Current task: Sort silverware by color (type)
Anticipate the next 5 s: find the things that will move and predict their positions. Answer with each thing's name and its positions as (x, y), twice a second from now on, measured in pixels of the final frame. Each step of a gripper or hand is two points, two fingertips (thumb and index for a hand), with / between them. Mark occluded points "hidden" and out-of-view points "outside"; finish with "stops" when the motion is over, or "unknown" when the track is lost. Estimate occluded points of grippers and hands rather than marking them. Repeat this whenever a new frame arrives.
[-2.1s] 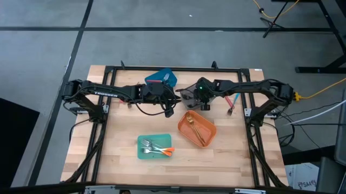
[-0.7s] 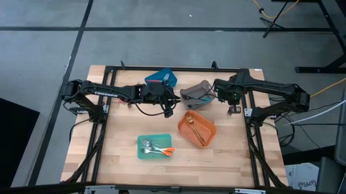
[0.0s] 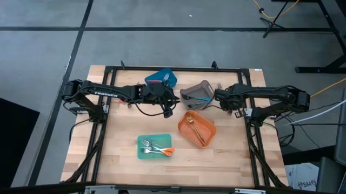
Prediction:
human hand: outside outside outside outside outside (41, 163)/(44, 170) (50, 105)/(51, 112) (63, 30)/(65, 37) outside outside outside
robot's right gripper: (235, 105)/(235, 103) (236, 103)/(236, 102) (234, 103)/(233, 101) (236, 104)/(235, 102) (234, 102)/(234, 100) (234, 103)/(233, 101) (232, 107)/(231, 105) (232, 106)/(231, 105) (232, 105)/(232, 105) (232, 101)/(232, 101) (232, 95)/(232, 95)

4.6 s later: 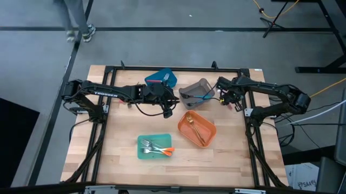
robot's left gripper: (179, 99)/(180, 101) (179, 99)/(180, 101) (179, 99)/(180, 101) (179, 99)/(180, 101) (179, 99)/(180, 101) (179, 99)/(180, 102) (179, 100)/(180, 103) (179, 100)/(179, 103) (179, 100)/(179, 103) (178, 98)/(179, 100) (167, 88)/(168, 90)
robot's right gripper: (232, 100)/(232, 100) (230, 93)/(230, 93) (217, 83)/(217, 83) (204, 87)/(204, 87) (201, 93)/(201, 93) (199, 95)/(199, 95) (197, 96)/(197, 96) (197, 97)/(197, 94) (197, 97)/(197, 94) (199, 96)/(198, 93) (197, 89)/(197, 86)

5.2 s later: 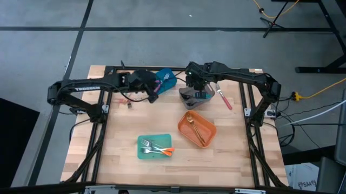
gold fork: (127, 98) (127, 98) (127, 98) (127, 98) (127, 98) (127, 98) (128, 98) (134, 95) (145, 102) (157, 108) (168, 117)
robot's left gripper: (158, 84)/(159, 86) (137, 83)/(138, 85) (131, 87)/(133, 88) (129, 91)/(131, 92) (129, 94)/(130, 95) (128, 96)/(129, 97) (130, 95)/(130, 95) (137, 88)/(137, 88) (153, 78)/(153, 78) (164, 98)/(164, 99) (165, 117)/(165, 117)
robot's right gripper: (195, 86)/(195, 84) (193, 86)/(193, 84) (193, 87)/(193, 85) (193, 87)/(193, 85) (192, 87)/(192, 84) (192, 87)/(192, 84) (192, 87)/(192, 84) (196, 88)/(196, 85) (203, 88)/(204, 85) (203, 88)/(204, 85) (183, 93)/(184, 92)

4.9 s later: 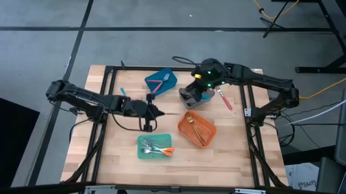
gold fork: (167, 114) (172, 128) (174, 129) (174, 129) (174, 128) (174, 128) (175, 127) (180, 124) (190, 116) (195, 122) (194, 125)
robot's left gripper: (165, 113)/(165, 114) (167, 125)/(167, 125) (166, 126)/(166, 126) (167, 126)/(167, 126) (167, 126)/(167, 126) (167, 126)/(167, 126) (168, 125)/(167, 128) (168, 126)/(167, 129) (167, 129)/(167, 132) stops
robot's right gripper: (187, 91)/(188, 89) (177, 111)/(178, 110) (172, 128)/(173, 126) (168, 130)/(169, 128) (167, 129)/(168, 129) (167, 129)/(167, 129) (169, 128)/(169, 128) (175, 125)/(175, 125) (190, 118)/(190, 118) (198, 118)/(198, 118) (195, 124)/(195, 124)

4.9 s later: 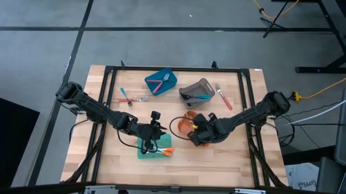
gold fork: (195, 124) (193, 126) (192, 127) (192, 128) (192, 130) (193, 133) stops
robot's left gripper: (167, 129)/(167, 132) (167, 129)/(167, 132) (167, 129)/(167, 132) (167, 129)/(167, 132) (167, 129)/(167, 132) (167, 129)/(167, 132) (167, 129)/(166, 132) (163, 113)/(163, 116) (150, 93)/(151, 96) (132, 86)/(132, 89) (130, 86)/(130, 89)
robot's right gripper: (195, 124)/(195, 124) (195, 127)/(195, 127) (195, 129)/(196, 128) (195, 129)/(197, 128) (195, 129)/(197, 128) (195, 129)/(197, 128) (194, 130)/(196, 128) (196, 121)/(197, 118) (195, 114)/(196, 112) stops

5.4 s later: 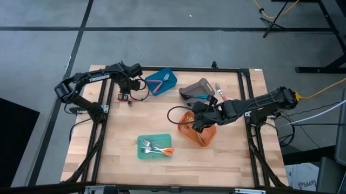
dark fork with blue handle: (126, 97) (126, 97) (126, 97) (126, 97) (127, 97) (127, 97) (128, 96) hidden hidden (171, 94) (174, 96)
robot's left gripper: (128, 90)/(128, 92) (127, 93)/(126, 95) (123, 94)/(123, 96) (126, 95)/(125, 97) (128, 95)/(127, 97) (128, 96)/(127, 97) (131, 95)/(131, 95) (140, 94)/(140, 94) (167, 91)/(168, 91) (176, 97)/(176, 97) (176, 96)/(176, 97)
robot's right gripper: (195, 113)/(196, 110) (195, 113)/(196, 110) (195, 113)/(196, 110) (195, 113)/(196, 110) (195, 113)/(196, 110) (195, 113)/(196, 110) (197, 112)/(199, 109) (203, 106)/(205, 103) (192, 102)/(193, 100) (179, 101)/(181, 98) (178, 103)/(179, 101)

